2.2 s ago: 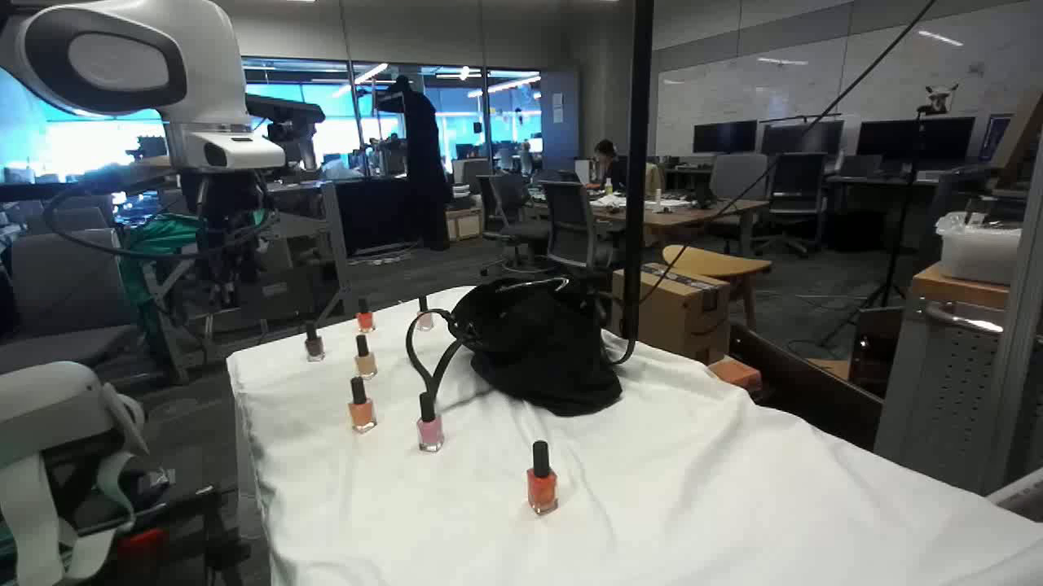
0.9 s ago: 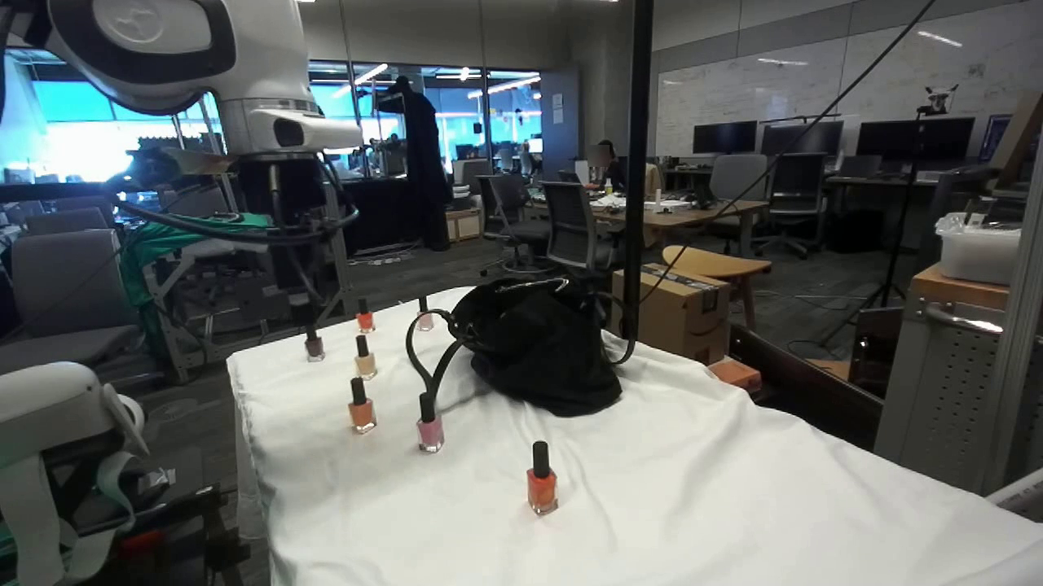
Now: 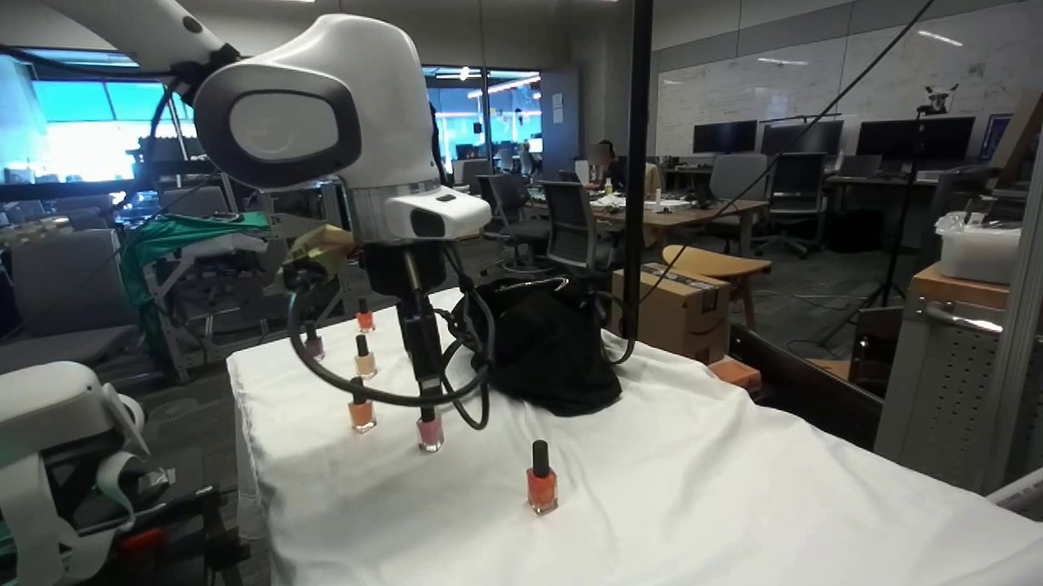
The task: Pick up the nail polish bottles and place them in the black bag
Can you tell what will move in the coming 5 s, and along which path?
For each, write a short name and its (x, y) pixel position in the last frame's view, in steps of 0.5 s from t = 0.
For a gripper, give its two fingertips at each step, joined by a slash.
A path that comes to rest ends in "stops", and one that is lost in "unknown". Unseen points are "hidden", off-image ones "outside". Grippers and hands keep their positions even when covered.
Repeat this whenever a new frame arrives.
red-orange nail polish bottle: (541, 479) (541, 479) (541, 479) (541, 479) (541, 479) (541, 479) (541, 479) (541, 479) (541, 479) (540, 470) (539, 451)
gripper: (432, 401)/(420, 363) (476, 444)/(452, 403) (503, 478)/(470, 434) (518, 500)/(480, 455) (527, 514)/(488, 468) (539, 511)/(499, 465) (554, 494)/(512, 452) (560, 503)/(517, 460) (560, 509)/(517, 465) (555, 509)/(521, 474) (549, 506)/(529, 488)

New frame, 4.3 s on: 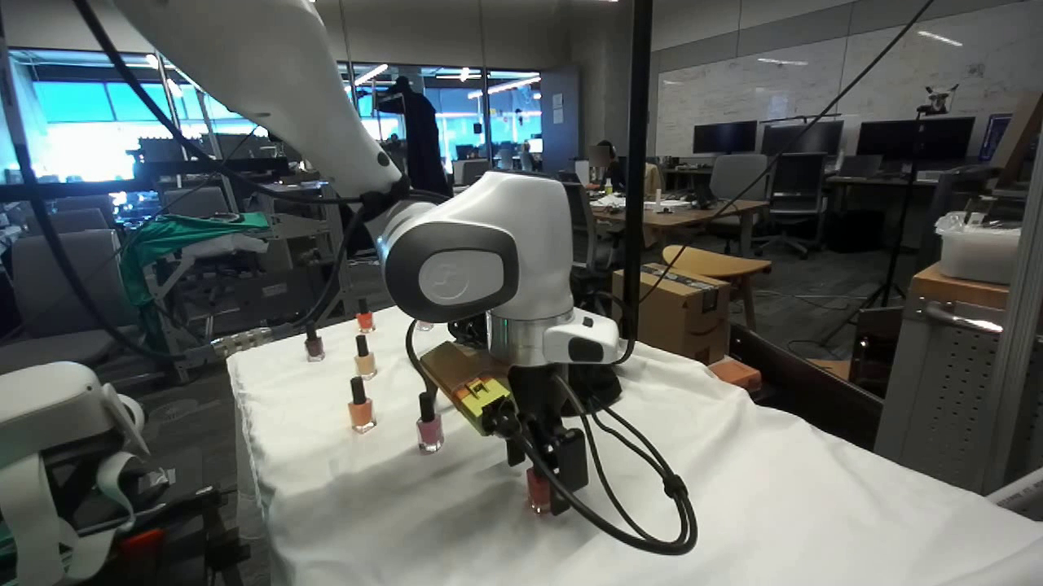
red-orange nail polish bottle: (541, 479) (539, 460) (538, 441) (529, 414) (490, 353) (455, 296) hidden hidden hidden hidden hidden
gripper: (560, 510)/(517, 466) (550, 507)/(527, 484) (550, 504)/(529, 487) (552, 436)/(532, 427) (517, 348)/(501, 346) (472, 302)/(460, 303) (477, 288)/(465, 290) (509, 293)/(497, 294) (536, 291)/(515, 294) (525, 290)/(499, 293) (457, 290)/(441, 286)

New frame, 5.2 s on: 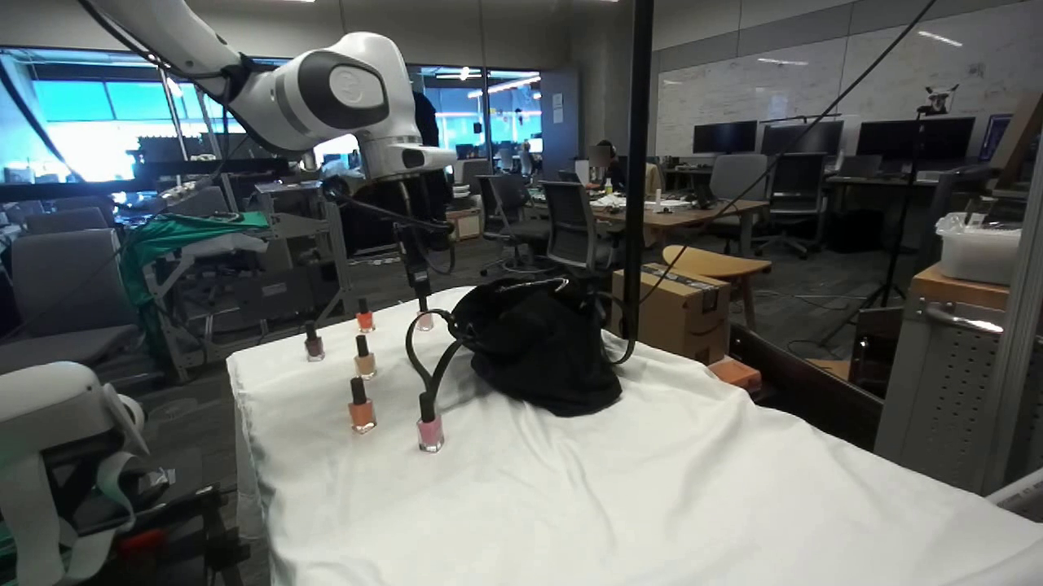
pink nail polish bottle: (429, 423) (429, 423) (429, 423) (429, 423) (429, 423) (429, 423) (429, 423) (428, 424) (426, 414) (424, 394) (438, 314)
gripper: (429, 294)/(420, 286) (384, 341)/(400, 322) (382, 383)/(411, 353) (389, 415)/(424, 379) (393, 440)/(430, 403) (401, 452)/(437, 414) (403, 453)/(440, 415) (411, 452)/(434, 427) (415, 449)/(430, 432) (413, 423)/(425, 408) (432, 337)/(441, 327)

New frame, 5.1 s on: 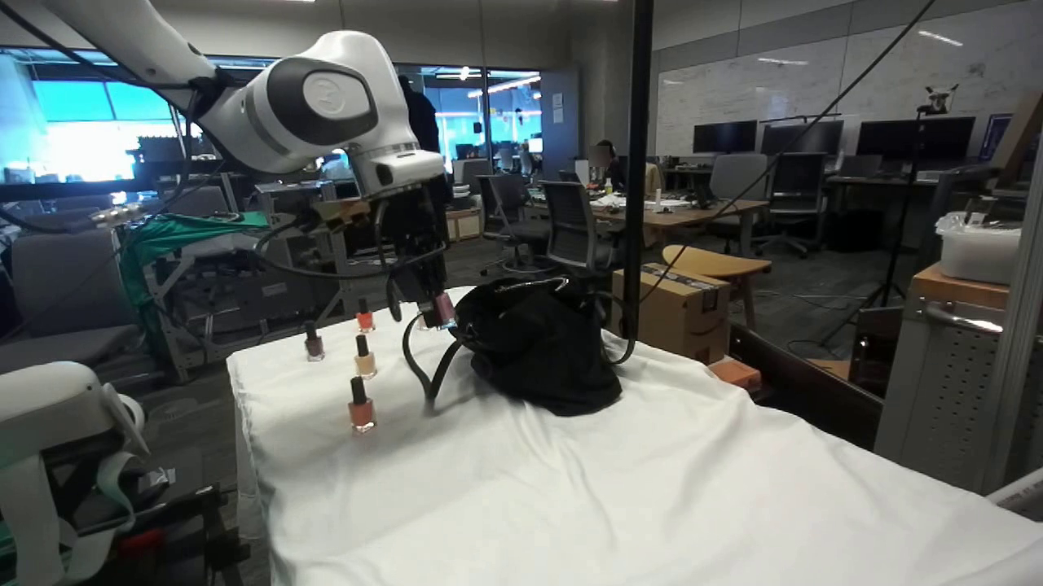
pink nail polish bottle: (440, 303) (461, 288) (482, 274) (512, 278) hidden hidden hidden hidden hidden hidden hidden
gripper: (436, 326)/(444, 317) (459, 284)/(460, 279) (480, 282)/(477, 278) (517, 287)/(511, 284) (537, 286)/(525, 281) (508, 282)/(495, 277) (431, 284)/(427, 276) (367, 314)/(375, 299) (340, 361)/(365, 337) (323, 382)/(364, 354) (327, 398)/(376, 372)

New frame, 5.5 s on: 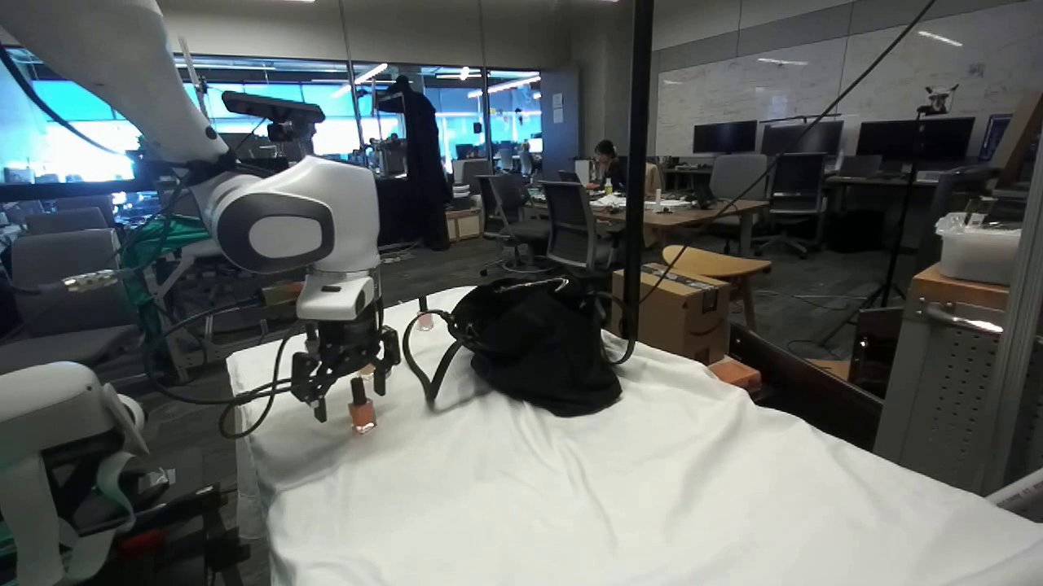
peach-orange nail polish bottle: (360, 407) (360, 407) (360, 407) (356, 410) (354, 409) (361, 384) (406, 321) (459, 283) (504, 282) hidden hidden
gripper: (324, 417)/(378, 393) (323, 429)/(377, 406) (327, 427)/(381, 404) (341, 428)/(370, 415) (343, 427)/(365, 416) (349, 408)/(371, 398) (400, 340)/(418, 330) (457, 298)/(468, 290) (503, 297)/(507, 290) (536, 304)/(539, 295) (541, 304)/(544, 291)

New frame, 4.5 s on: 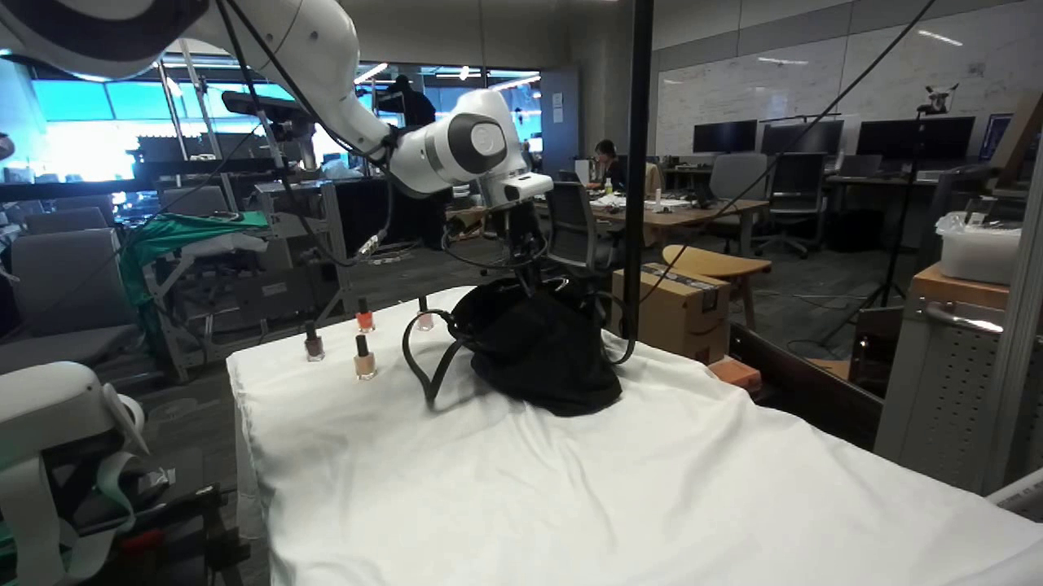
gripper: (537, 304)/(540, 295) (540, 303)/(543, 291) (498, 291)/(502, 280) (412, 296)/(424, 284) (333, 325)/(353, 310) (313, 342)/(333, 323) (319, 339)/(336, 318) (333, 345)/(349, 324) (357, 361)/(372, 338) (368, 377)/(383, 354) (364, 382)/(379, 359)

